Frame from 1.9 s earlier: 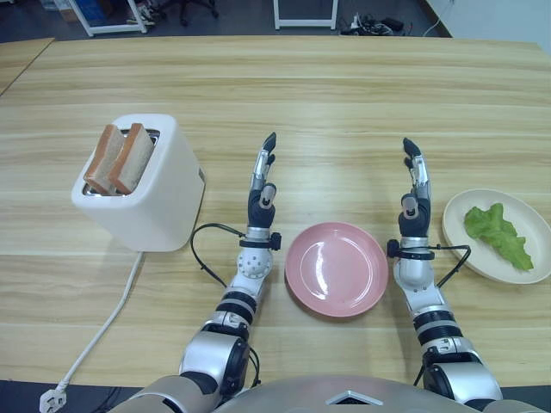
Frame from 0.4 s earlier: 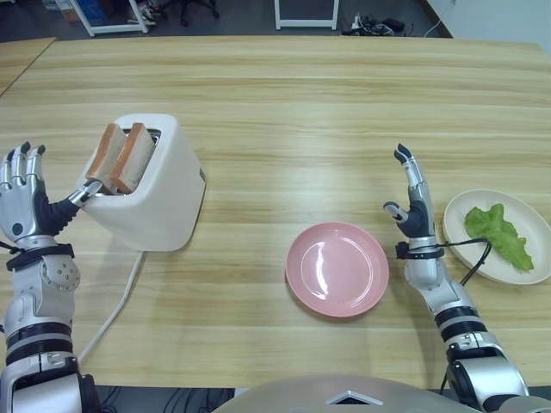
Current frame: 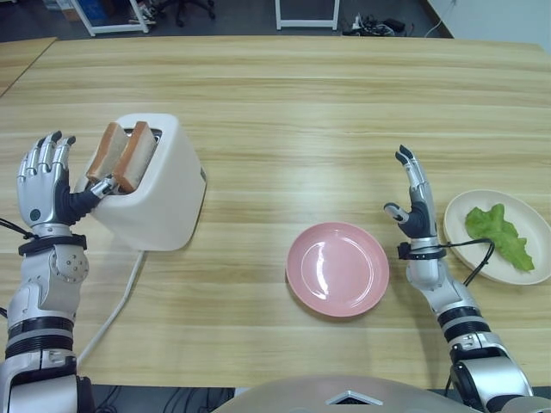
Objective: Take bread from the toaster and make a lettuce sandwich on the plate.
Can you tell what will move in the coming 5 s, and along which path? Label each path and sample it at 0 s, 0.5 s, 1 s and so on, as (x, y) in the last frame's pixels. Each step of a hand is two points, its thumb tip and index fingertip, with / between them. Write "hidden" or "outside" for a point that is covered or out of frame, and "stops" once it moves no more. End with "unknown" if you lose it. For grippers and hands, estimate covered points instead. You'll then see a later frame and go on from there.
bread slice: (108, 163) (110, 153) (30, 52) (227, 188) (345, 275) (339, 277) stops
green lettuce leaf: (497, 235) (497, 235) (497, 235) (497, 235) (497, 235) (498, 231) (495, 218) (366, 219) (336, 240) (334, 253) (332, 263)
cream plate: (498, 236) (498, 236) (498, 236) (498, 236) (498, 236) (500, 235) (510, 231) stops
left robot hand: (114, 177)/(74, 138) (108, 154)/(93, 144) (4, 60)/(0, 41) (211, 179)/(208, 165) (336, 256)/(334, 236) (320, 273)/(320, 211) (294, 256)/(290, 182) (273, 236)/(261, 158) (239, 206)/(207, 124) (201, 189)/(170, 128) (163, 176)/(139, 141)
right robot hand: (385, 206)/(396, 153) (387, 208)/(398, 155) (390, 206)/(405, 155) outside (524, 210)/(540, 191) (471, 239)/(498, 216) (485, 223)/(493, 205) (367, 228)/(364, 210) (344, 258)/(337, 241) (355, 276)/(347, 243) (367, 289)/(358, 238)

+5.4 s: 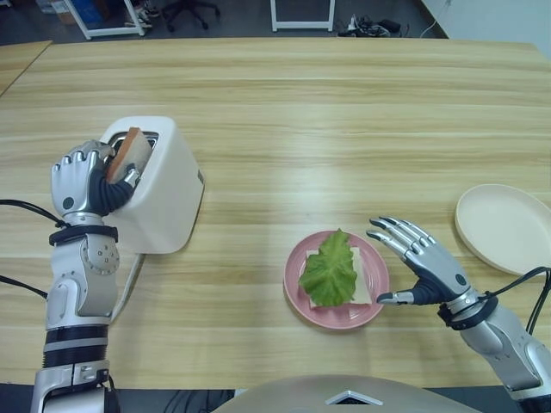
bread slice: (339, 277) (339, 277) (339, 277) (339, 277) (341, 270) (339, 263) (334, 261) (332, 258) (337, 243) (335, 188) (332, 167)
bread slice: (131, 164) (93, 108) (215, 174) (320, 259) (335, 267) (341, 261) (337, 257) (335, 251) (340, 236) (337, 181) (334, 161)
green lettuce leaf: (330, 271) (330, 271) (330, 271) (330, 272) (333, 267) (334, 260) (330, 257) (327, 253) (333, 239) (331, 184) (329, 164)
pink plate: (337, 280) (337, 280) (337, 280) (337, 280) (339, 273) (338, 265) (335, 262) (333, 259) (337, 244) (336, 188) (333, 168)
left robot hand: (133, 166)/(114, 152) (80, 113)/(55, 108) (199, 167)/(186, 156) (313, 238)/(311, 225) (332, 243)/(328, 231) (336, 240)/(332, 227) (312, 219)/(306, 170) (274, 249)/(276, 211) (286, 276)/(291, 262) (310, 236)/(312, 221) (312, 214)/(308, 199)
right robot hand: (377, 299)/(367, 233) (383, 287)/(378, 217) (417, 275)/(410, 193) (399, 307)/(373, 231) (375, 340)/(334, 269) (363, 339)/(327, 277) (352, 329)/(322, 277) (377, 303)/(361, 274) (372, 292)/(367, 279) (351, 236)/(351, 224) (364, 207)/(366, 201)

